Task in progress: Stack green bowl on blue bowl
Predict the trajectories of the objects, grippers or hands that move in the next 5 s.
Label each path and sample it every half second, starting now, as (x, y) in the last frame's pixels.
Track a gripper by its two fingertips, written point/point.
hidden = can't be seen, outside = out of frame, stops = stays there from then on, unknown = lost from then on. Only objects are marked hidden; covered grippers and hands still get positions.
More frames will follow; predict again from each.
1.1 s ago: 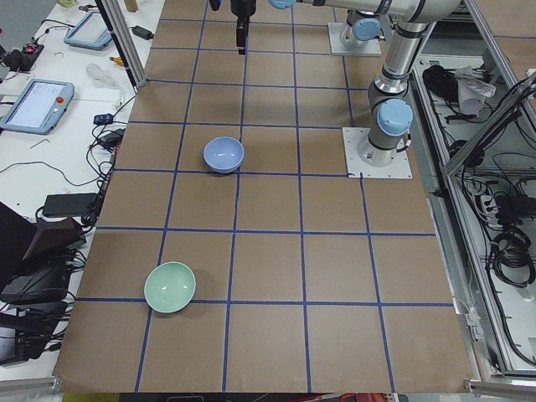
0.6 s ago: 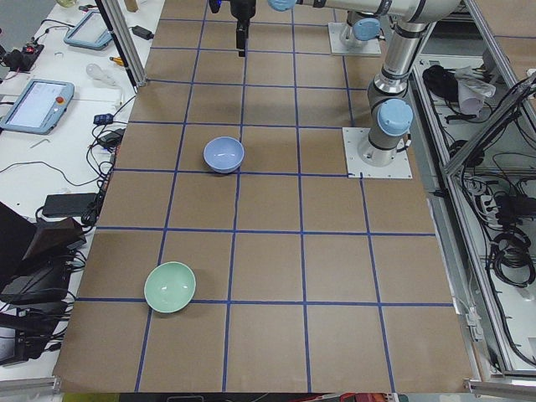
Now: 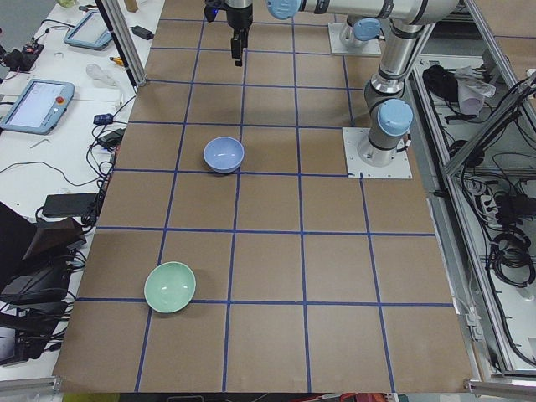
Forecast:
green bowl: (170, 287) (170, 287) (170, 287) (170, 287) (170, 287) (170, 287) (170, 287) (170, 287) (169, 288) (168, 290) (179, 252)
black robot gripper: (238, 66)/(244, 50) (222, 123)/(239, 105) (207, 179)/(234, 160) (188, 221)/(222, 209) (170, 263)/(211, 259) (167, 283)/(204, 283) (174, 287)/(202, 287) (182, 291)/(199, 290) (185, 292)/(196, 292) (184, 291)/(192, 291) (196, 253)/(203, 253)

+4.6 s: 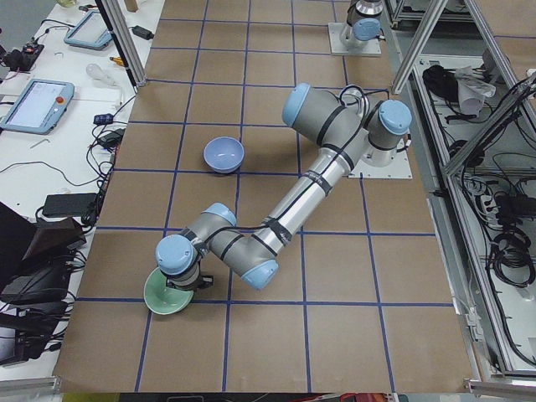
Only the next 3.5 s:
green bowl: (168, 290) (180, 246) (192, 204) (203, 183) (214, 163) (222, 149) stops
black robot gripper: (184, 291)/(191, 291) (198, 247)/(204, 247) (211, 206)/(217, 205) (220, 184)/(227, 183) (230, 162)/(236, 161) (235, 141)/(246, 138) (229, 120)/(255, 113) (236, 89)/(257, 76)

